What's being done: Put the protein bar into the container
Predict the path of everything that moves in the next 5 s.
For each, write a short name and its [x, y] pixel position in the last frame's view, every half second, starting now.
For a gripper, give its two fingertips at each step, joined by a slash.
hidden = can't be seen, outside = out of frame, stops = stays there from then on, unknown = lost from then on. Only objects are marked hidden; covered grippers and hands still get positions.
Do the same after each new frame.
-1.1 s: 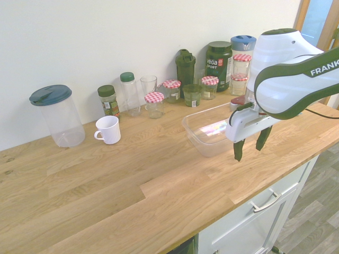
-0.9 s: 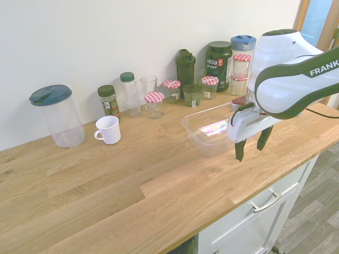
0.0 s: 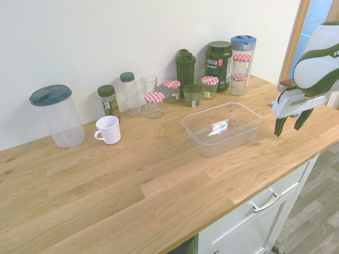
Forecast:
blue wrapped protein bar: [286, 109] [286, 109] [286, 109] [286, 109] [286, 109] [285, 109] [279, 102] [261, 94] [243, 104] [237, 116] [235, 125]
robot gripper: [277, 136]/[296, 130] [280, 115]/[299, 109] [285, 111]/[302, 105] [284, 112]/[299, 106] [283, 112]/[294, 108] [282, 112]/[290, 108] [278, 104]/[283, 101] [261, 97]/[266, 94] [242, 106]/[248, 103] [236, 118]/[241, 115] [234, 127]/[239, 124]

